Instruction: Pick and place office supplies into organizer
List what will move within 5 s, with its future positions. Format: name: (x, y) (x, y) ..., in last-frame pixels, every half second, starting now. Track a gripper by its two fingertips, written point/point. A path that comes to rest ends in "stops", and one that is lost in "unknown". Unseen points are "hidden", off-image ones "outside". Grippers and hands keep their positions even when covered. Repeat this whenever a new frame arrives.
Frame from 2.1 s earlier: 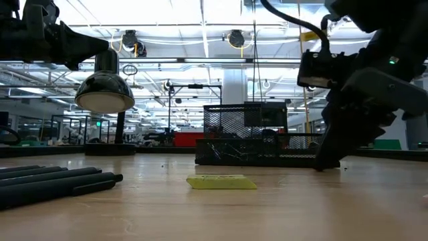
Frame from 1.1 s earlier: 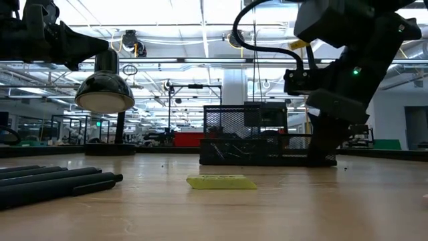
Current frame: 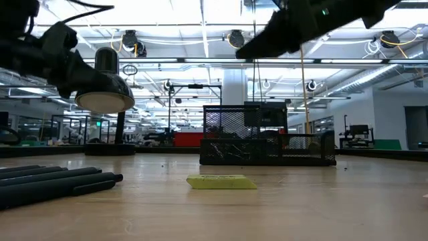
orange pencil: hidden hidden hidden hidden hidden hidden hidden hidden (7, 169) (84, 118) (161, 67)
robot's left gripper: (113, 83)/(113, 81) (86, 40)/(84, 35) outside outside outside outside outside outside (30, 171)/(31, 171) (139, 41)/(139, 40) outside
robot's right gripper: (239, 54)/(239, 56) (256, 41)/(254, 44) (257, 40)/(255, 45) (255, 27)/(253, 34) (255, 33)/(253, 40) stops

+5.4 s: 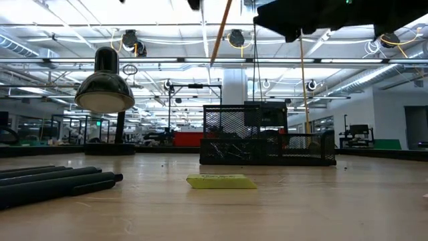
orange pencil: (223, 25) (229, 52) (236, 79) (241, 102) (243, 112) (241, 121) stops
robot's left gripper: outside (251, 32)/(251, 32) (251, 48)/(251, 47) (258, 76)/(258, 76) (260, 93)/(260, 93) (257, 93)/(260, 88) (179, 46)/(185, 40) (48, 92)/(52, 88) outside outside outside
robot's right gripper: (259, 11)/(256, 19) (286, 14)/(284, 18) (297, 2)/(297, 2) (297, 2)/(296, 2) (297, 4)/(297, 4) (296, 4)/(296, 4) (297, 7)/(297, 7) stops

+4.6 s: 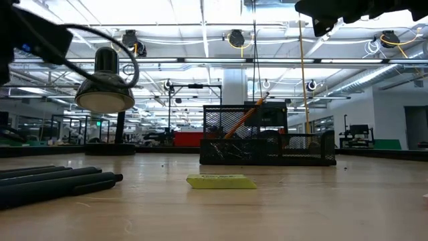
orange pencil: hidden hidden hidden hidden (60, 128) (156, 37) (213, 27) (234, 57) (241, 93) (242, 101) (243, 108)
robot's left gripper: outside outside outside outside (84, 139)/(84, 139) outside outside (248, 46)/(248, 46) (252, 75)/(252, 74) (254, 94)/(254, 94) (252, 102)/(252, 102)

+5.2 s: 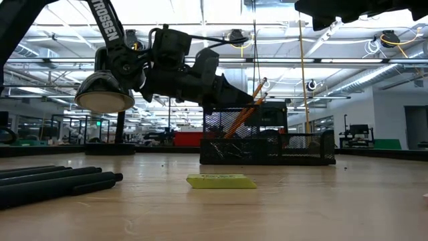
black pen: (15, 170) (15, 170) (15, 170) (15, 170) (15, 170) (14, 170) (15, 171) (41, 162) (186, 58) (237, 37) (252, 46)
black pen: (26, 174) (26, 174) (26, 174) (26, 174) (26, 174) (32, 175) (47, 177) (53, 177) stops
black pen: (37, 180) (37, 180) (37, 180) (37, 180) (37, 180) (43, 181) (53, 182) stops
robot's left gripper: (252, 103)/(253, 102) (250, 97)/(252, 92) (200, 63)/(203, 58) (97, 120)/(96, 112) (16, 158)/(9, 154) outside outside (61, 172)/(59, 174) (210, 44)/(210, 43) (257, 10)/(257, 10) (267, 59)/(267, 59)

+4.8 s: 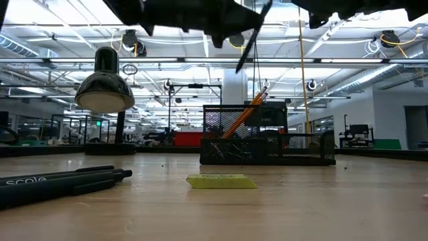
black pen: (255, 33) (248, 61) (241, 88) (238, 100) (238, 102) (231, 112) (228, 120) (229, 125) stops
robot's left gripper: (264, 22)/(264, 21) (265, 72)/(266, 71) (256, 64)/(256, 64) (260, 76)/(260, 75) (257, 81)/(257, 81) (243, 99)/(244, 98) (240, 106)/(240, 106) (240, 98)/(242, 95) (185, 38)/(188, 32) (104, 105)/(105, 100) (85, 129)/(85, 121)

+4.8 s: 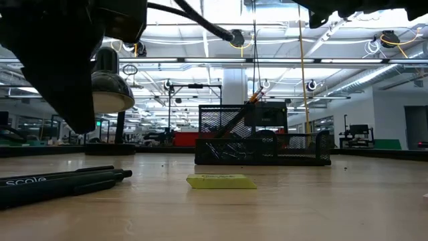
black pen: (51, 177) (51, 177) (44, 177) (52, 164) (88, 128) (195, 57) (233, 66) (230, 98) (230, 114) (230, 123) (230, 124)
black pen: (55, 182) (55, 182) (58, 183) (64, 183) (70, 184) stops
black pen: (51, 189) (51, 189) (52, 189) (59, 191) (64, 193) stops
robot's left gripper: (88, 133)/(89, 129) (65, 142)/(60, 137) (41, 192)/(32, 198) (28, 200)/(26, 201) (125, 122)/(125, 123) (223, 30)/(224, 29) (246, 57)/(246, 57) (243, 88)/(244, 88) (244, 105)/(245, 105) (242, 107)/(246, 105) (212, 76)/(215, 75)

